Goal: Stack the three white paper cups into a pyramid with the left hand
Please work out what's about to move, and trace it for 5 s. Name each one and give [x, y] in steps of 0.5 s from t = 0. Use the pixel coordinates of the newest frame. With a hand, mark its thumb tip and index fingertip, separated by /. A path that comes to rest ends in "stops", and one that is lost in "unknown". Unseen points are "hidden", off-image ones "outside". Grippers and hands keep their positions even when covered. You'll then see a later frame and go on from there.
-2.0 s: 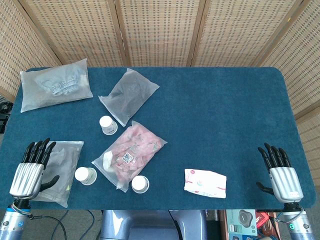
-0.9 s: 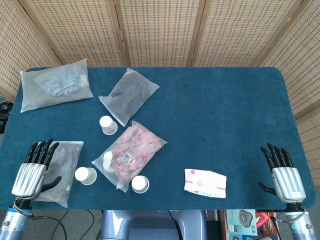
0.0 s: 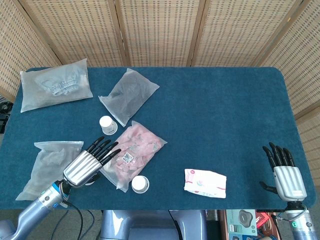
white paper cup: [140, 184] [140, 184] [140, 184] [140, 184] [139, 185] [141, 181] [125, 158] [78, 130] [75, 128] [83, 127] [89, 125]
left robot hand: [98, 176]/[120, 150] [116, 184]/[141, 161] [123, 187]/[150, 164] [129, 188]/[150, 170] [129, 189]/[147, 173] [131, 186]/[148, 169] [114, 166]/[127, 148] [71, 139]/[77, 121] [70, 136]/[74, 119] [78, 134]/[81, 118] [85, 132]/[86, 116]
right robot hand: [260, 182]/[263, 147] [262, 181]/[266, 146] [265, 181]/[271, 145] [266, 180]/[274, 145] [266, 180]/[274, 145] [266, 180]/[274, 145] [266, 181]/[272, 145] stops

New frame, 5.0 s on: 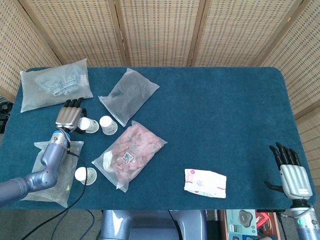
white paper cup: [86, 175] [86, 175] [86, 175] [86, 175] [86, 175] [86, 175] [86, 175] [86, 175] [88, 163] [92, 142] [95, 121]
left robot hand: [85, 132]/[86, 116] [90, 132]/[92, 114] [88, 135]/[92, 106] [82, 155]/[91, 124] [66, 186]/[80, 156] [69, 187]/[83, 158] [75, 185]/[87, 160] [82, 184]/[89, 169] [84, 172]/[90, 156] [89, 151]/[94, 135] [94, 130]/[95, 114]

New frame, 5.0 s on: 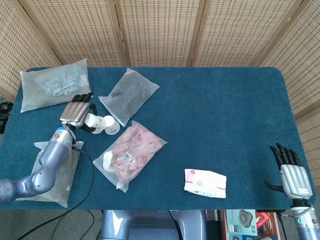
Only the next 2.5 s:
left robot hand: [94, 130]/[95, 114] [95, 124]/[95, 108] [96, 124]/[96, 109] [96, 124]/[98, 97] [95, 131]/[99, 97] [82, 161]/[85, 126]

